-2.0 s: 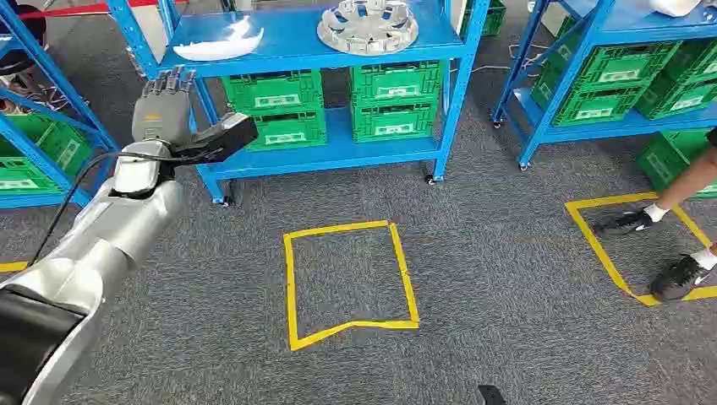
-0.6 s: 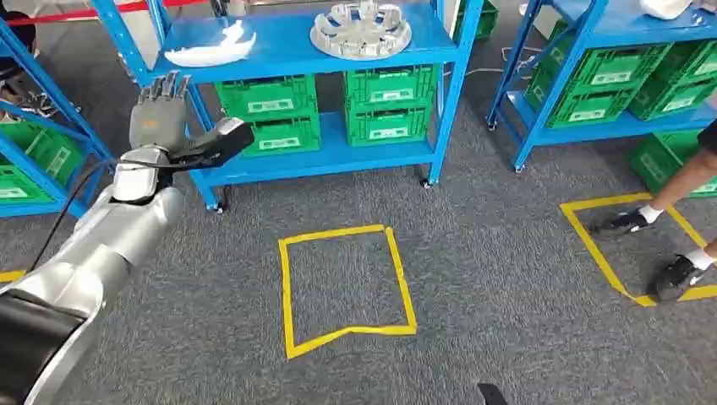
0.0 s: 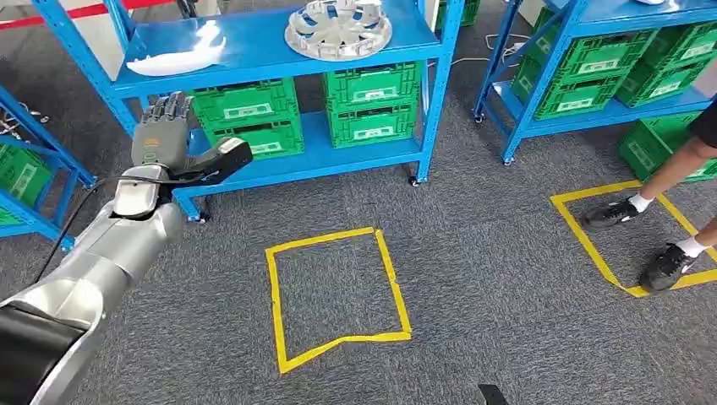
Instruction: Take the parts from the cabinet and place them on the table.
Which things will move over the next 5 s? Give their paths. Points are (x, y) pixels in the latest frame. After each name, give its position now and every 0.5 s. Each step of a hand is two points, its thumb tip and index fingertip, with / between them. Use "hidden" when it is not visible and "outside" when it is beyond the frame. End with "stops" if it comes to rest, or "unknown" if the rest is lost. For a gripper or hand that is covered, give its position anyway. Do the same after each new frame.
white curved plastic part: (176, 62) (176, 73) (162, 89) (145, 110) (134, 141) (125, 176) (100, 208) (108, 204) (109, 205) (109, 206) (106, 211)
left robot hand: (190, 133)/(189, 95) (193, 125)/(192, 87) (187, 125)/(187, 86) (188, 126)/(187, 88) (175, 136)/(171, 96) (159, 149)/(151, 106) (134, 186)/(115, 145) (123, 206)/(95, 171) (124, 203)/(96, 166) (125, 200)/(96, 161) (130, 205)/(101, 165)

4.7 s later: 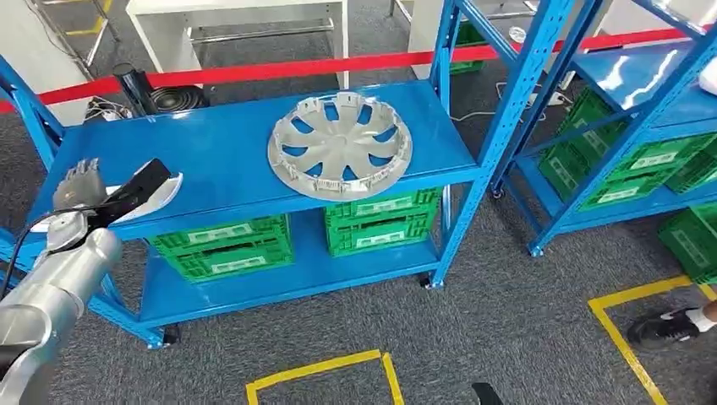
white curved plastic part: (110, 206) (104, 215) (99, 224) (99, 228) (105, 230) (110, 231) (105, 226) stops
left robot hand: (125, 199)/(96, 159) (133, 209)/(105, 169) (140, 219)/(113, 179) (144, 219)/(116, 176) (146, 212)/(114, 164) (147, 205)/(113, 151) (166, 232)/(141, 197) (158, 238)/(143, 191) (148, 237)/(134, 179) (137, 230)/(106, 174) (129, 231)/(86, 180)

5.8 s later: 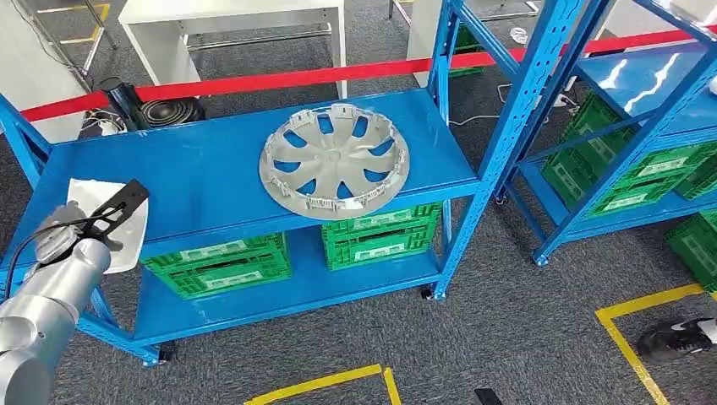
white curved plastic part: (106, 225) (104, 225) (103, 225) (103, 225) (103, 225) (110, 222) (120, 218) (131, 214) (173, 175) (213, 167) (223, 141)
left robot hand: (122, 246)/(76, 204) (127, 251)/(84, 209) (119, 232)/(59, 194) (119, 236)/(63, 202) (121, 246)/(76, 217) (124, 246)/(85, 220) (126, 238)/(93, 214) (129, 230)/(101, 209) (156, 202)/(137, 171) (194, 185)/(195, 171) (209, 167)/(210, 147)

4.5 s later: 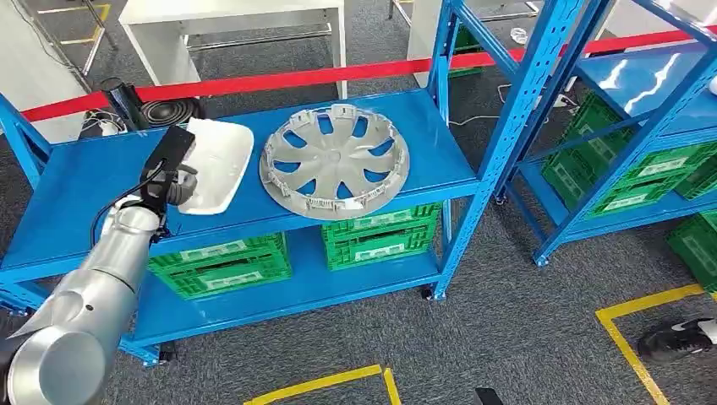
white curved plastic part: (213, 167) (223, 141) (233, 115) (245, 121) (258, 134) (279, 150) (296, 163) (303, 170) (308, 173) (311, 171) (314, 168)
left robot hand: (194, 185)/(195, 171) (209, 167)/(210, 147) (224, 149)/(225, 123) (237, 145)/(239, 120) (248, 144)/(251, 122) (272, 153)/(277, 136) (289, 164)/(291, 148) (296, 169)/(295, 154) (301, 173)/(301, 158) (304, 170)/(303, 155) (307, 167)/(305, 152)

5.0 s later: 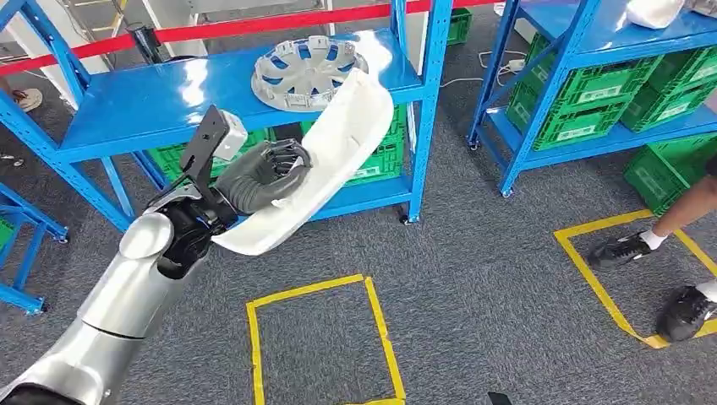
white curved plastic part: (314, 168) (307, 163) (307, 177) (308, 177) (313, 179) (309, 179) (309, 180) (307, 179) (302, 176) (291, 175) (298, 180)
left robot hand: (307, 167)/(305, 152) (304, 163)/(304, 149) (303, 177)/(301, 162) (305, 178)/(305, 163) (309, 179)/(308, 164) (305, 179)/(304, 164) (303, 179)/(301, 164) (303, 178)/(301, 164) (298, 177)/(297, 163) (287, 177)/(287, 163) (294, 180)/(294, 167)
human hand: outside outside (697, 43)/(708, 48) (685, 46)/(696, 51) (668, 22)/(680, 26) (659, 17)/(670, 21) (653, 7)/(661, 10) (685, 16)/(696, 20) outside outside outside

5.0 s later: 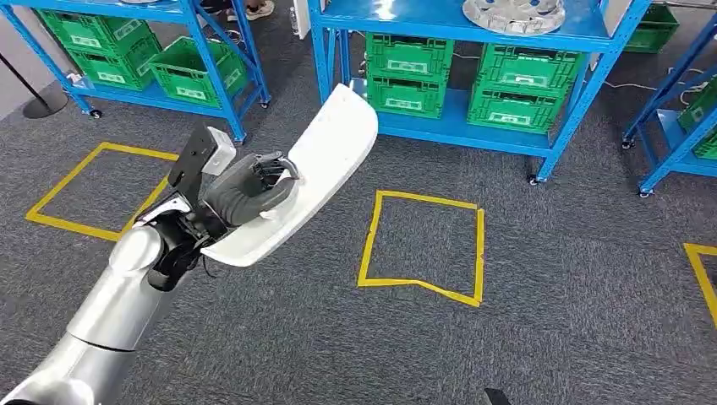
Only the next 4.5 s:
white curved plastic part: (298, 180) (294, 188) (306, 194) (303, 197) (307, 196) (307, 189) (303, 194) (297, 200) stops
left robot hand: (294, 180)/(294, 167) (290, 187)/(290, 172) (301, 192)/(301, 178) (298, 196)/(298, 181) (304, 195)/(304, 180) (303, 189)/(303, 174) (297, 192)/(297, 178) (295, 199)/(295, 185) (300, 199)/(300, 185) (295, 200)/(295, 186)

